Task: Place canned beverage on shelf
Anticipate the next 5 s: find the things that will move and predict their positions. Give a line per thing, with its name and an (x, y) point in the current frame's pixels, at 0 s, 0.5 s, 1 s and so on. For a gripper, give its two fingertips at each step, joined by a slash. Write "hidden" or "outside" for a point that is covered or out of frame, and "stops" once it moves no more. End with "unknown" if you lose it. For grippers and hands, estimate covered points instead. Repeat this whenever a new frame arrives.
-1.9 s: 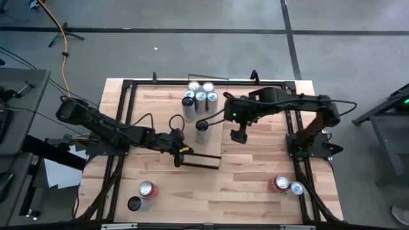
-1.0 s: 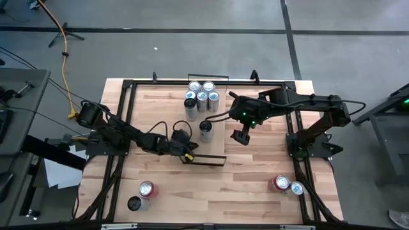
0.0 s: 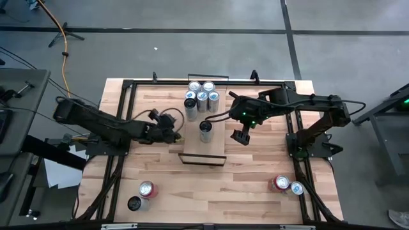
silver can with black lid: (206, 132) (206, 132) (206, 132) (206, 132) (206, 132) (206, 132) (204, 125) stops
robot's right gripper: (232, 136)/(237, 120) (228, 134)/(234, 119) (227, 143)/(232, 128) (237, 146)/(238, 145) (211, 143)/(211, 143) (204, 141)/(204, 141) (203, 133)/(203, 133) (203, 126)/(203, 126) (202, 129)/(202, 129) (202, 123)/(202, 123) (198, 124)/(203, 119)

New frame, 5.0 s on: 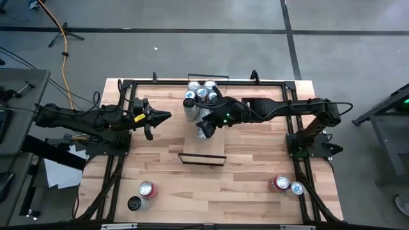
silver can with black lid: (203, 123) (203, 123) (203, 124) (203, 124) (207, 125) (218, 128) (233, 132) (229, 128) (207, 117) (201, 116) (199, 119)
robot's left gripper: (171, 114)/(171, 114) (171, 114)/(171, 114) (171, 114)/(171, 114) (171, 116)/(171, 116) (171, 116)/(171, 116) (171, 116)/(171, 116) (171, 114)/(171, 115) (173, 108)/(174, 120) (189, 107)/(190, 121) (198, 103)/(198, 118) (204, 107)/(205, 118)
robot's right gripper: (198, 124)/(203, 119) (188, 128)/(194, 117) (198, 125)/(211, 120) (198, 127)/(210, 122) (200, 127)/(213, 124) (217, 135)/(224, 129) (239, 136)/(246, 129) (231, 140)/(237, 134) (204, 124)/(208, 117) (201, 125)/(204, 116) (201, 128)/(203, 119)

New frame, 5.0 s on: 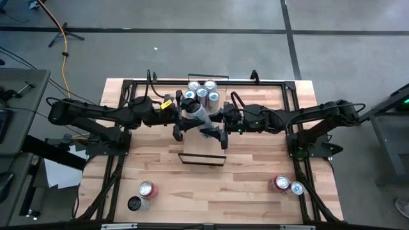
silver can with black lid: (199, 119) (192, 117) (194, 118) (199, 121) (203, 123) (203, 123) (203, 123) (205, 118) (207, 112) (204, 110) (203, 110)
robot's left gripper: (204, 107)/(205, 118) (195, 105)/(197, 114) (201, 114)/(203, 122) (206, 115)/(208, 123) (207, 116)/(208, 124) (206, 116)/(208, 124) (206, 113)/(209, 126) (192, 110)/(195, 124) (164, 92)/(169, 104) stops
robot's right gripper: (201, 128)/(203, 119) (209, 133)/(212, 117) (208, 124)/(213, 108) (204, 124)/(208, 107) (201, 128)/(204, 112) (201, 125)/(203, 114) (202, 124)/(203, 114) (211, 119)/(213, 109) (204, 110)/(210, 102) (200, 109)/(207, 103) (200, 105)/(209, 100)

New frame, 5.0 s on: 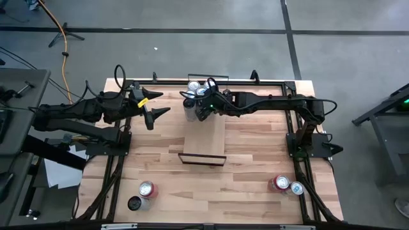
robot's left gripper: (164, 94)/(169, 106) (164, 94)/(169, 106) (164, 95)/(169, 106) (164, 95)/(169, 106) (164, 95)/(169, 106) (163, 95)/(169, 106) (171, 105)/(174, 109) (174, 113)/(174, 113) (180, 110)/(180, 110) (187, 109)/(187, 109) (177, 98)/(177, 98)
robot's right gripper: (200, 105)/(209, 100) (198, 107)/(206, 102) (198, 107)/(206, 101) (198, 107)/(207, 101) (197, 107)/(208, 100) (204, 102)/(215, 91) (229, 111)/(240, 97) (245, 135)/(253, 124) (245, 133)/(246, 133) stops

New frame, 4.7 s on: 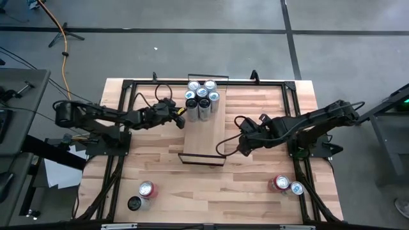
robot's left gripper: (185, 109)/(185, 109) (178, 96)/(178, 96) (183, 98)/(183, 98) (175, 84)/(175, 84) (175, 84)/(175, 84) (173, 86)/(173, 86) (180, 86)/(180, 86) (179, 84)/(179, 84) (179, 85)/(179, 85) (180, 100)/(180, 100) (183, 101)/(183, 101)
robot's right gripper: (245, 133)/(245, 133) (242, 133)/(242, 133) (242, 133)/(242, 133) (245, 127)/(245, 127) (233, 93)/(233, 93) (221, 86)/(221, 86) (219, 86)/(219, 86) (216, 87)/(216, 87) (216, 86)/(216, 86) (223, 78)/(223, 78) (225, 75)/(225, 75)

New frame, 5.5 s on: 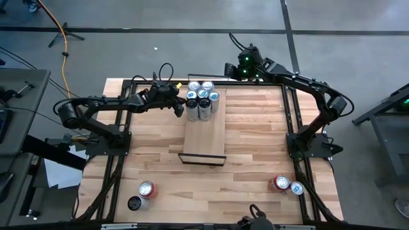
robot's left gripper: (186, 101)/(186, 101) (183, 99)/(183, 99) (180, 97)/(180, 97) (180, 97)/(180, 97) (180, 97)/(180, 97) (170, 94)/(170, 94) (172, 108)/(172, 108) (171, 109)/(171, 109) (171, 108)/(171, 110) (170, 106)/(171, 109) (170, 105)/(171, 109)
robot's right gripper: (225, 75)/(225, 75) (226, 100)/(226, 100) (218, 111)/(218, 111) (215, 105)/(215, 105) (215, 106)/(215, 106) (239, 108)/(239, 108) (241, 120)/(241, 120) (240, 120)/(240, 119) (237, 128)/(231, 115) (250, 152)/(249, 138) (278, 182)/(288, 169)

